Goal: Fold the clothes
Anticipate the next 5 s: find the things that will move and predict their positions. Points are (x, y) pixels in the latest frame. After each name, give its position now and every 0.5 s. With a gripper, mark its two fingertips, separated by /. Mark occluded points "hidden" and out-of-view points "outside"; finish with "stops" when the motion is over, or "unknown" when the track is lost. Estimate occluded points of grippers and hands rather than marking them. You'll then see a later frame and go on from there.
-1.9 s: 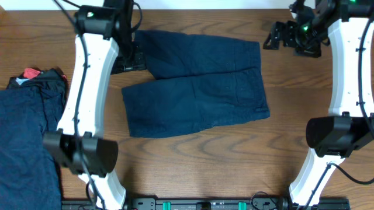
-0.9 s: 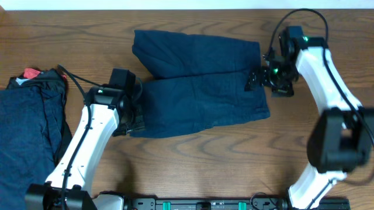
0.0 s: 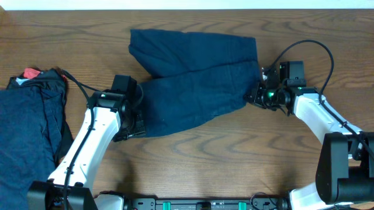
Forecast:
robot's left gripper: (129, 130)/(143, 127) (130, 128)/(144, 125) (130, 129)/(144, 126) (130, 129)/(144, 126) (129, 129)/(144, 126) (130, 129)/(144, 126) (129, 132)/(143, 129) (128, 134)/(143, 131) (126, 134)/(146, 129) (137, 135)/(156, 130) (149, 126)/(150, 125)
robot's right gripper: (243, 95)/(247, 97) (243, 71)/(249, 74) (218, 67)/(232, 71) (220, 73)/(240, 82) (242, 66)/(258, 69) (247, 100)/(261, 102) (247, 96)/(257, 99) (247, 91)/(257, 92) (251, 94)/(251, 94) stops

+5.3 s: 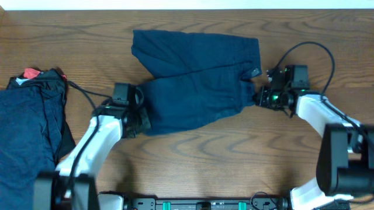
navy blue shorts: (194, 80) (199, 73) (206, 70) (211, 67) (211, 73) (218, 99) (238, 91) (238, 94) stops
robot's left gripper: (147, 122)/(148, 121) (125, 77)/(125, 77) (110, 38)/(111, 37) (116, 32)/(117, 32) (94, 31)/(95, 31) (93, 26)/(94, 26) (167, 21)/(168, 21) (175, 26)/(176, 26) (153, 27)/(172, 26) (184, 86)/(198, 87) (215, 121)/(232, 129)
robot's right gripper: (255, 98)/(255, 98) (281, 55)/(281, 55) (318, 24)/(318, 24) (308, 34)/(308, 34) (337, 37)/(337, 37) (345, 55)/(345, 55) (309, 47)/(309, 47) (287, 50)/(287, 50) (284, 39)/(310, 46) (313, 52)/(339, 63) (307, 52)/(332, 64)

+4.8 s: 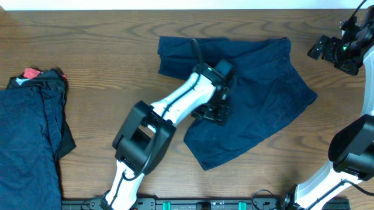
navy blue shorts: (238, 94) (238, 94) (238, 94) (238, 94) (238, 92) (235, 89) (228, 87) (210, 84) stops
robot's left gripper: (209, 116)/(226, 122) (208, 123)/(225, 133) (214, 116)/(231, 127) (219, 131)/(234, 144) (222, 132)/(223, 133) (205, 113)/(207, 114) (170, 76)/(171, 76) (141, 92)/(155, 92) (149, 119)/(162, 118) (145, 128)/(162, 127) (143, 139)/(161, 137)
robot's right gripper: (310, 53)/(336, 65) (303, 53)/(327, 63) (297, 54)/(322, 63) (295, 55)/(320, 63) (295, 55)/(319, 64) (295, 56)/(319, 64) (287, 59)/(311, 66) (284, 65)/(309, 72) (270, 83)/(293, 90) (261, 100)/(283, 109) (268, 105)/(289, 118)

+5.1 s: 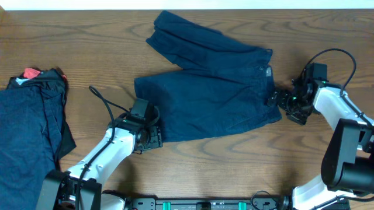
navy blue shorts: (209, 84) (202, 79) (198, 77) (198, 77) (201, 75) (208, 72) (208, 67) (209, 53) (209, 59) (204, 60) (203, 38)
robot's left gripper: (142, 140)/(162, 137) (143, 136)/(163, 133) (143, 126)/(165, 121) (129, 124)/(146, 115) (142, 121)/(142, 120) (140, 102)/(141, 102) (133, 85)/(133, 85) (109, 34)/(110, 34) (83, 2)/(84, 2) (108, 5)/(109, 5) outside
robot's right gripper: (266, 103)/(288, 117) (257, 112)/(262, 114) (257, 115)/(257, 115) (257, 115)/(257, 115) (261, 115)/(261, 115) (278, 98)/(278, 98) (278, 92)/(278, 92) (292, 43)/(292, 43) (314, 30)/(314, 30) (294, 37)/(294, 37) outside

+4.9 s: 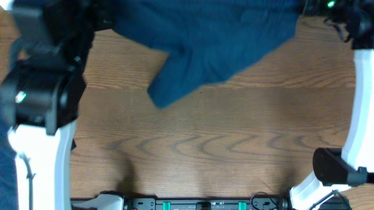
navy blue shorts: (202, 36) (206, 45) (199, 60) (188, 65) (207, 42) (215, 21) (213, 42) (205, 51) (199, 54) (197, 56) (198, 65)
robot's left gripper: outside outside (85, 12)/(86, 12) (81, 15)/(82, 15) outside outside (130, 9)/(130, 9) (126, 13)/(127, 13) (122, 35)/(123, 35) (120, 71)/(120, 71) (120, 78)/(121, 78)
robot's right gripper: outside (298, 41)/(298, 41) (283, 37)/(283, 37) (299, 29)/(299, 29) outside outside (280, 37)/(280, 37) (267, 44)/(267, 44) (249, 52)/(249, 52) (261, 62)/(261, 62) (264, 87)/(264, 87)

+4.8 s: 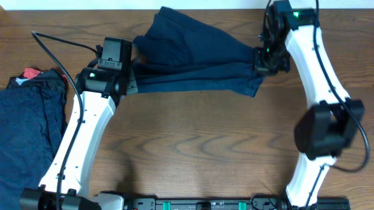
navy blue shorts: (194, 59) (203, 73) (204, 78) (205, 82) (207, 83) (213, 75) (213, 72) (213, 69) (214, 62) (214, 58) (213, 57)
robot's left gripper: (120, 77)/(121, 77) (125, 85)/(125, 85) (139, 127)/(139, 127) (144, 136)/(144, 135) (139, 98)/(140, 98) (138, 72)/(139, 72) (141, 64)/(142, 64) (139, 43)/(140, 43) (144, 36)/(145, 36) (133, 32)/(155, 29) (140, 49)/(168, 49)
robot's right gripper: (261, 75)/(261, 75) (270, 110)/(270, 110) (268, 137)/(268, 137) (264, 140)/(264, 140) (281, 118)/(281, 118) (279, 108)/(279, 108) (274, 94)/(274, 94) (274, 81)/(274, 81) (278, 64)/(278, 64) (268, 35)/(288, 51) (272, 62)/(295, 75)

